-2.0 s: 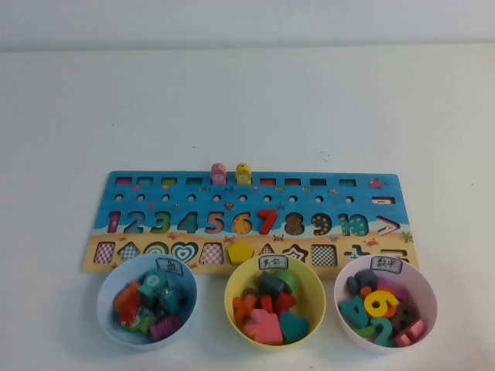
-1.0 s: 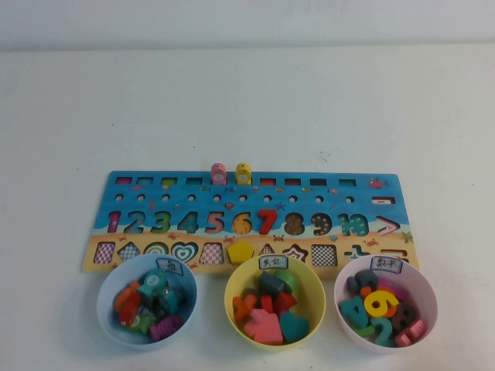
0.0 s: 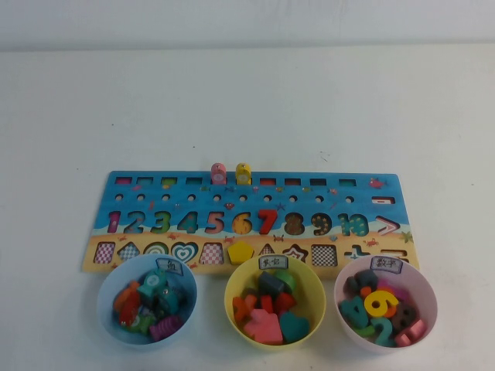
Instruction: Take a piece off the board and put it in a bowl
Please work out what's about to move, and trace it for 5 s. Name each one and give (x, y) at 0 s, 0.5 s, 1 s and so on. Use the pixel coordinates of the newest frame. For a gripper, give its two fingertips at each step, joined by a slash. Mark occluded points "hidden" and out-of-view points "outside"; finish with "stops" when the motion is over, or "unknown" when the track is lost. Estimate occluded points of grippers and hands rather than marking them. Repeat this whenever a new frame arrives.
robot's right gripper: outside outside (414, 129)/(414, 129) (356, 177)/(356, 177) (315, 185)/(315, 185) (259, 204)/(278, 189) (254, 219)/(279, 206) (266, 222)/(280, 199) (271, 221)/(277, 196) (268, 224)/(271, 193) (267, 232)/(270, 201)

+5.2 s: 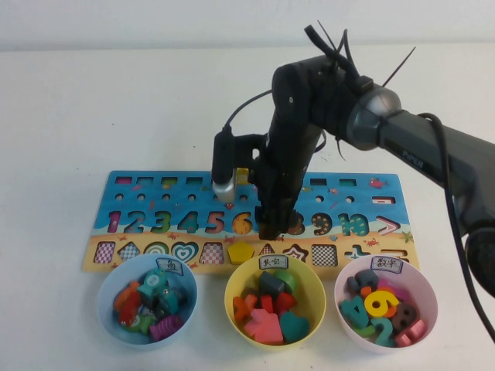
robot's right gripper: (266, 237)/(267, 205) (271, 236)/(271, 203) (265, 235)/(270, 203) (262, 237)/(266, 209) (261, 238)/(266, 210) (264, 234)/(267, 215) (264, 230)/(267, 210) (254, 205)/(258, 184) (279, 192)/(289, 168) (371, 296)/(381, 270) (370, 299)/(384, 276)

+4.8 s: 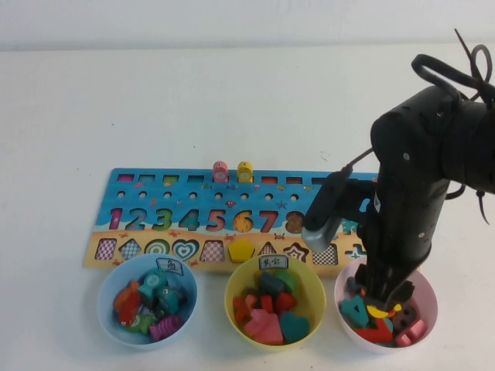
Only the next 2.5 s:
robot's right gripper: (382, 306)/(397, 271) (358, 276)/(359, 274) (421, 299)/(421, 299) outside outside outside

